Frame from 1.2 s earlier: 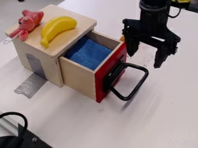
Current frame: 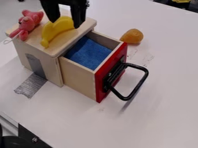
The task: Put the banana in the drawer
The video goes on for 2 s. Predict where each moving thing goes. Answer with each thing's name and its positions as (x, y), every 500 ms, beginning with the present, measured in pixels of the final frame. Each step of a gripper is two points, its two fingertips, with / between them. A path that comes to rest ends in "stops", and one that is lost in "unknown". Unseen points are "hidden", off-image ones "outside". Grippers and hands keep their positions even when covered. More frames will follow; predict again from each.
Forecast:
yellow toy banana: (56, 29) (57, 30) (58, 31) (64, 34) (79, 44)
black robot gripper: (53, 22)/(76, 28) (48, 22)/(71, 29) (46, 24)/(68, 32) (56, 29)/(74, 37) (73, 41)/(88, 47)

